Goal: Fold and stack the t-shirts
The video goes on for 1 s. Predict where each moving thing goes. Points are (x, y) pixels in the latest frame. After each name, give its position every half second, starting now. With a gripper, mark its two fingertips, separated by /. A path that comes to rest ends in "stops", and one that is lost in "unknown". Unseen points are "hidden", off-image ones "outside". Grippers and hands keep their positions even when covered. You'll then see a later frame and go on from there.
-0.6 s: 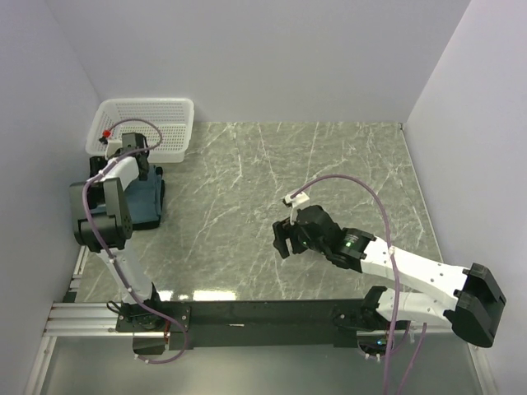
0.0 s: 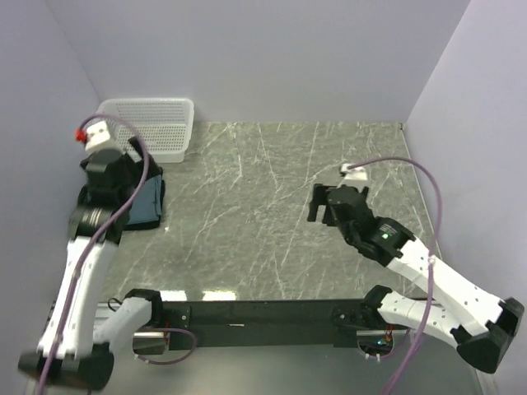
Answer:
robot's left gripper: (122, 169)/(151, 156) (65, 227)/(95, 206) (69, 237)/(95, 214)
robot's right gripper: (312, 204)/(340, 205) (363, 199)/(390, 210) (364, 204)/(392, 214)

